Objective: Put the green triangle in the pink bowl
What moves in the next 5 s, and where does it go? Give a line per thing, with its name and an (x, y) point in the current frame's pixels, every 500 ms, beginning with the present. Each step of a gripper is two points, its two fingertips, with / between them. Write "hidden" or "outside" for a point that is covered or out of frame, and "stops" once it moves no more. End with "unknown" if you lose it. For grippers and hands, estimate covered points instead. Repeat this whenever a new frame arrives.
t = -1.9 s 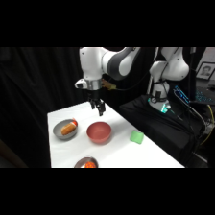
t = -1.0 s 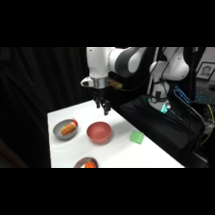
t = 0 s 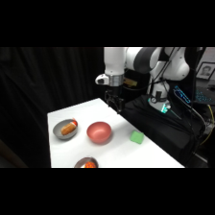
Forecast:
green foam block: (137, 137) (137, 137) (137, 137) (137, 137) (137, 137) (137, 137) (137, 137) (137, 137) (136, 137) (135, 136) (133, 133)
gripper: (109, 106)/(118, 113) (117, 108)/(127, 116) (122, 113)/(133, 120) (126, 117)/(139, 124) (128, 122)/(141, 128) (130, 127)/(143, 132) (132, 131)/(145, 136) (131, 132)/(144, 136) (133, 134)/(140, 137) (133, 135)/(136, 136) (131, 132)/(135, 134)

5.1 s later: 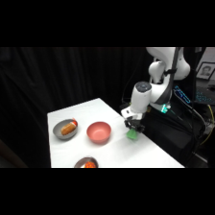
green foam block: (133, 133) (131, 126) (131, 119) (124, 113) (115, 109) (105, 109) (99, 111) (94, 115) (93, 121) (95, 125) (96, 128)
gripper: (131, 131)/(134, 133) (130, 125)/(133, 126) (129, 118)/(133, 120) (124, 112)/(128, 114) (114, 108)/(117, 110) (105, 107)/(106, 109) (99, 109)/(100, 111) (94, 115)/(95, 116) (94, 119)/(95, 121) (96, 123)/(97, 125) (97, 127)/(98, 129)

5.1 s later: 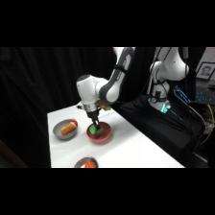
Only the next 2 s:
green foam block: (96, 129) (99, 133) stops
gripper: (97, 127)/(98, 130) (95, 125)/(98, 132) (94, 123)/(98, 131) (93, 115)/(97, 122) (93, 107)/(98, 113)

